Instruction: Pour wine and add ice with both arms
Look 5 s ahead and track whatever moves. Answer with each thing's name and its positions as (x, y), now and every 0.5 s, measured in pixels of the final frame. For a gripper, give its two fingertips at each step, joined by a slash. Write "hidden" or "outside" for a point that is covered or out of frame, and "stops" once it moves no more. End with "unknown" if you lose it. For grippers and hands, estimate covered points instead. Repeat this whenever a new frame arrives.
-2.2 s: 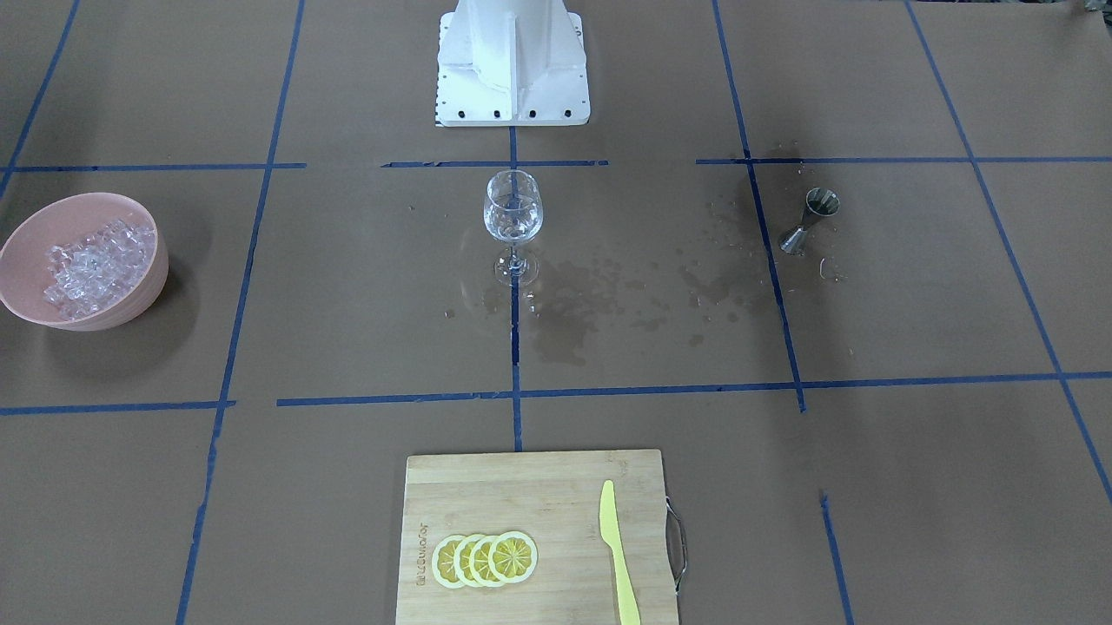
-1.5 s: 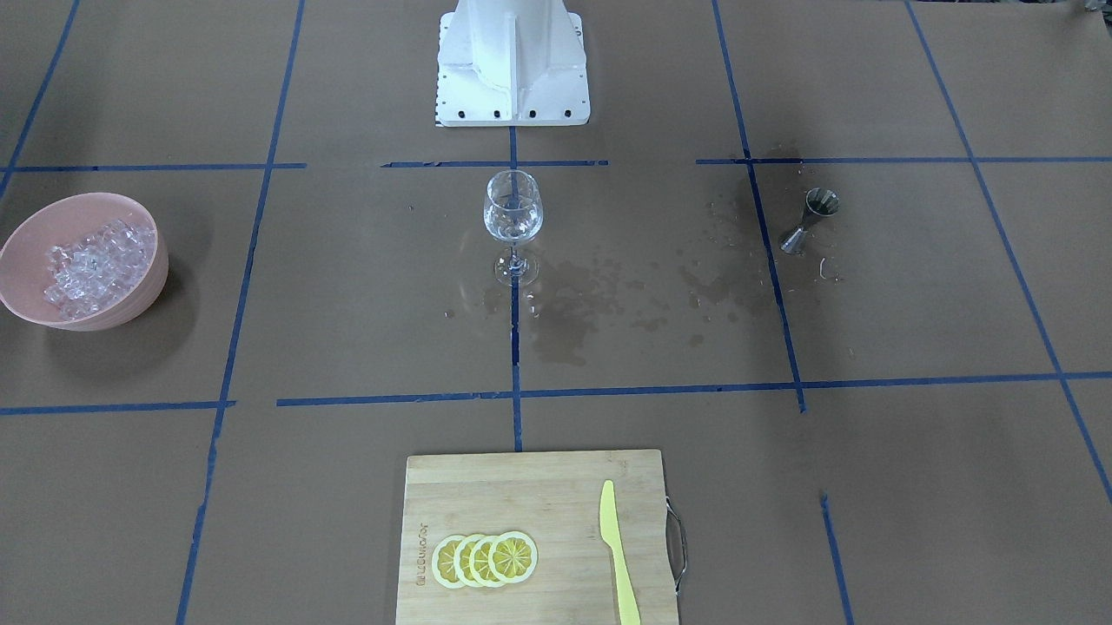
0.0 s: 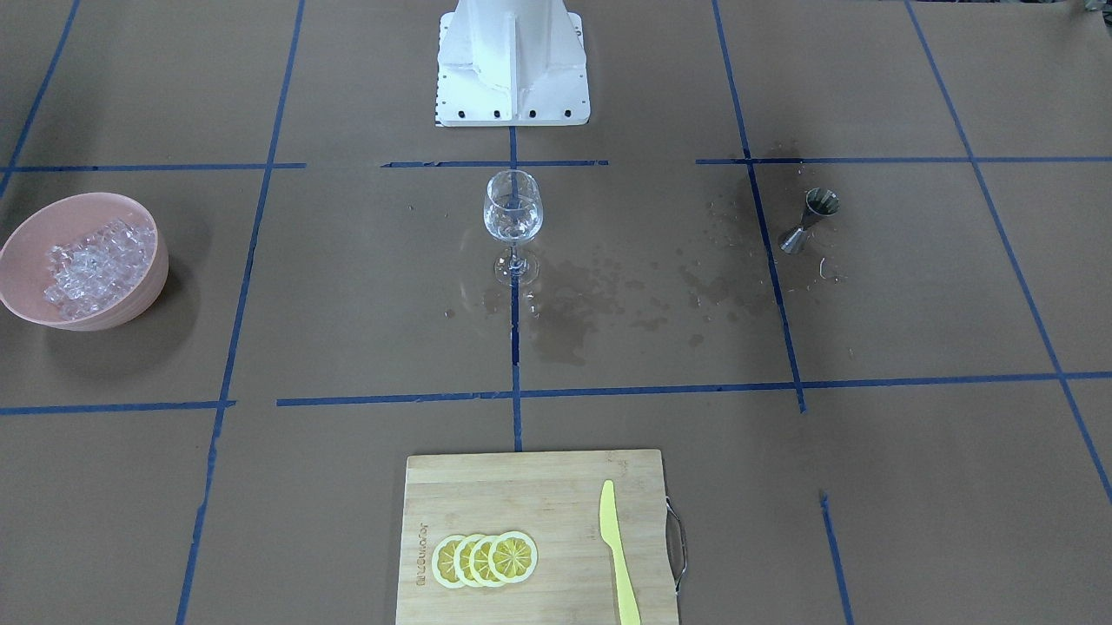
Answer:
robot's left gripper: outside outside/(1086, 223) (1043, 277)/(977, 248) (940, 260)/(875, 234) (902, 226)/(841, 203) (872, 204)/(814, 187) (863, 206)/(807, 193) (845, 218)/(790, 207) (834, 231)/(780, 223) (838, 235)/(792, 230) (833, 237)/(797, 233)

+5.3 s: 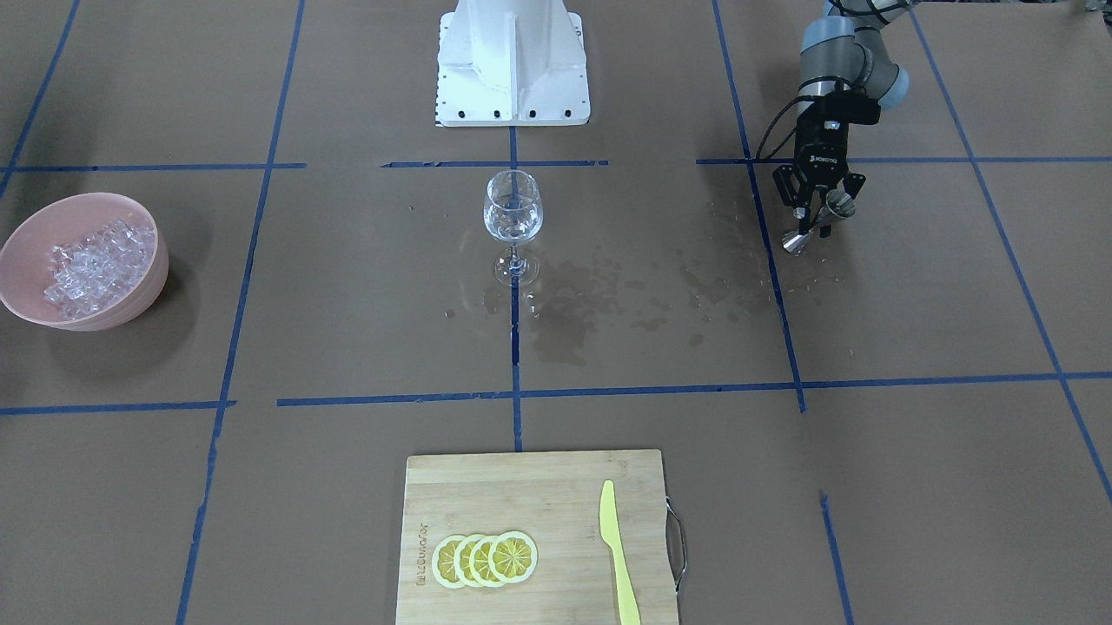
steel jigger: (818, 220) (814, 212) (809, 203) (783, 192) (734, 179) (685, 166) (643, 162) (612, 173) (581, 184) (571, 190) (564, 194)
robot's left gripper: (826, 238)/(804, 235) (821, 237)/(808, 235) (816, 231)/(803, 229) (794, 202)/(779, 199) (729, 182)/(713, 179) (684, 173)/(667, 171) (639, 177)/(623, 176) (606, 187)/(590, 187) (590, 201)/(576, 203) (584, 207)/(572, 210) (571, 208)/(561, 212)

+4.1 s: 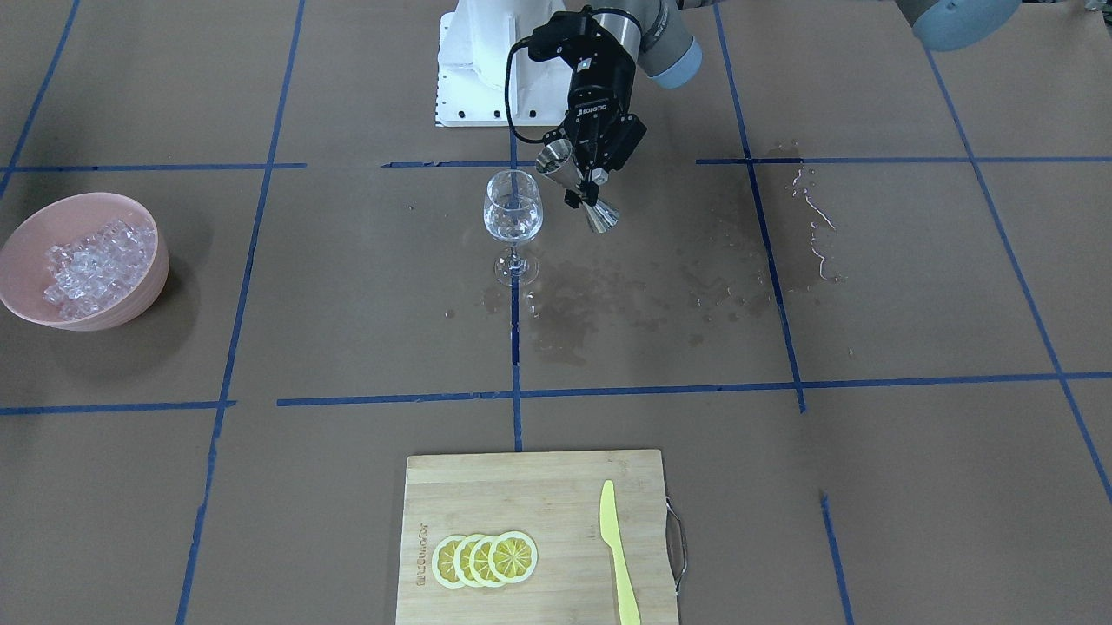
steel jigger: (577, 186) (570, 190) (563, 195) (563, 197) (564, 198) (570, 197) (571, 191) (570, 184) (613, 187) (676, 195) (738, 202)
robot's left gripper: (588, 202)/(575, 204) (583, 207)/(571, 210) (570, 208)/(560, 212) (569, 208)/(562, 213) (572, 207)/(567, 213) (577, 206)/(575, 213) (577, 205)/(578, 213) (575, 198)/(576, 206) (604, 181)/(597, 189) (683, 194)/(666, 196) (791, 225)/(775, 223)
robot's right gripper: outside outside outside outside outside outside outside outside outside (20, 285)/outside (56, 278)/outside

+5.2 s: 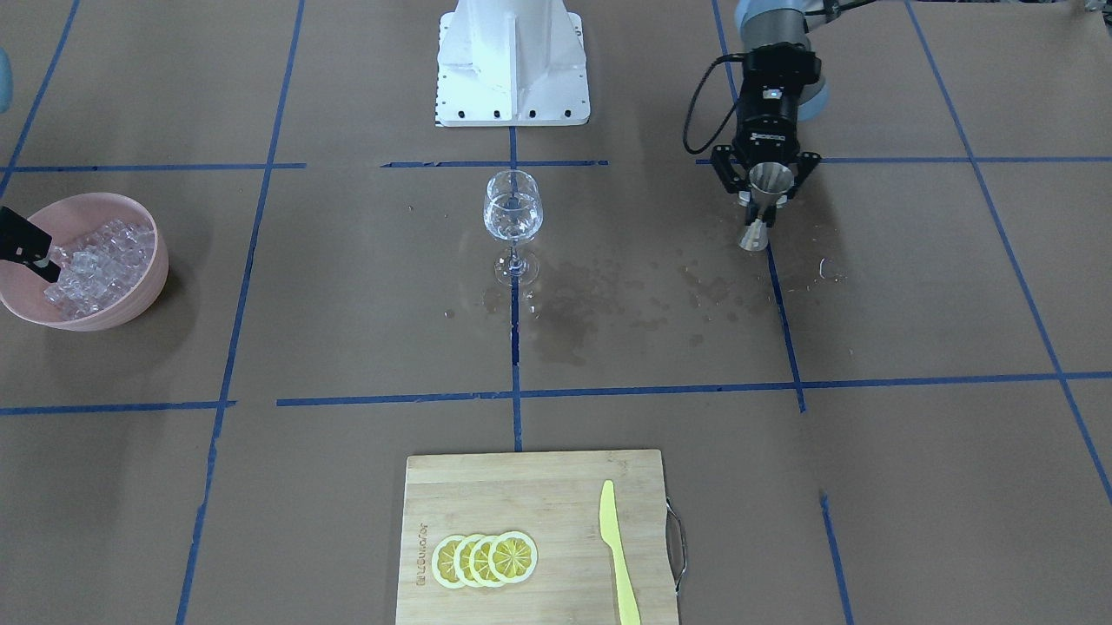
steel jigger: (763, 205) (803, 217) (844, 228) (860, 235) (850, 236) (839, 237) stops
robot's left gripper: (850, 225)/(835, 222) (883, 253)/(868, 251) (872, 256)/(858, 253) (849, 253)/(835, 250) (841, 255)/(828, 252) (836, 256)/(823, 253) (836, 256)/(822, 252) (841, 256)/(817, 250) (853, 251)/(799, 236) (860, 232)/(805, 213) (885, 213)/(831, 193)
robot's right gripper: (57, 272)/outside (55, 263)/outside (49, 250)/outside stops

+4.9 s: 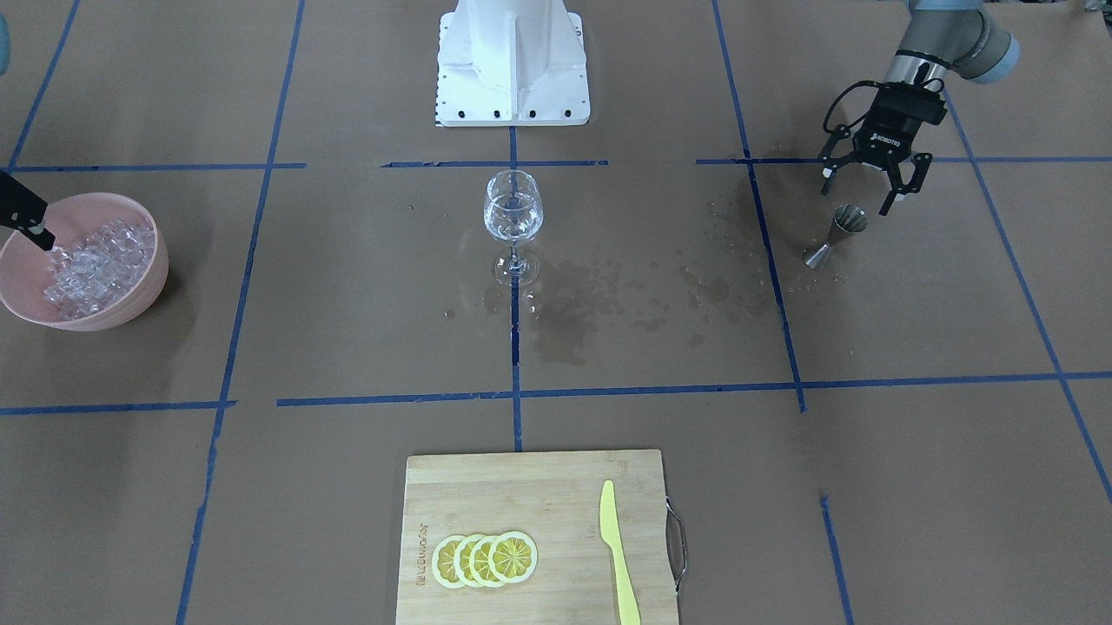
clear ice cube: (97, 257) (97, 257) (97, 257) (97, 257) (97, 257) (97, 257) (96, 255) (94, 252) (233, 229) (375, 205) (472, 188)
robot's left gripper: (878, 218)/(824, 198) (936, 212)/(879, 193) (1026, 272)/(958, 255) (1069, 290)/(1003, 267) (1071, 287)/(1008, 260) (1072, 282)/(1009, 255) (1072, 279)/(1009, 251) (1075, 268)/(1012, 241) (1079, 252)/(1017, 227) stops
robot's right gripper: (50, 248)/outside (68, 246)/outside (105, 244)/(37, 257) (111, 251)/(43, 261) (123, 255)/(60, 258) (117, 260)/(67, 261) (105, 262)/(85, 263) (110, 246)/(93, 248) (184, 234)/(167, 238) (377, 212)/(361, 214) (495, 184)/(478, 186)

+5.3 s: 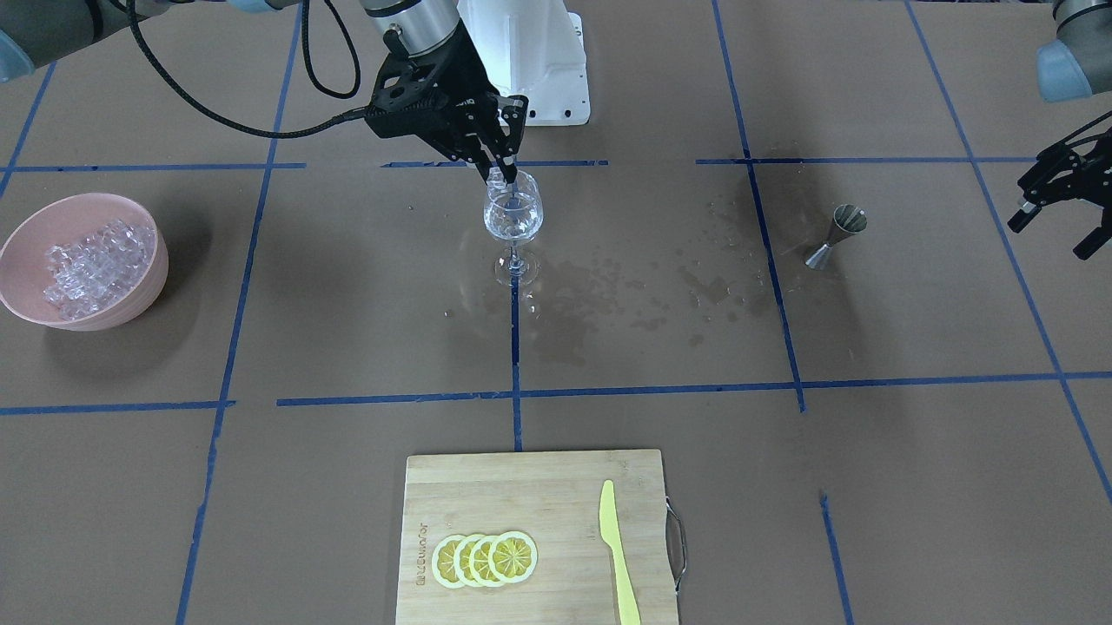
clear ice cube: (499, 181) (506, 198) (513, 215) stops
robot's left gripper: (1077, 256)/(1015, 231) (1077, 256)/(1015, 230) (1078, 255)/(1016, 229) (1084, 255)/(1021, 230) outside/(1087, 249) outside outside outside outside outside outside
robot's right gripper: (512, 181)/(495, 183) (520, 180)/(503, 182) (529, 177)/(496, 181) (510, 185)/(451, 190) (349, 236)/(285, 238) (138, 276)/(61, 279) outside outside outside outside outside

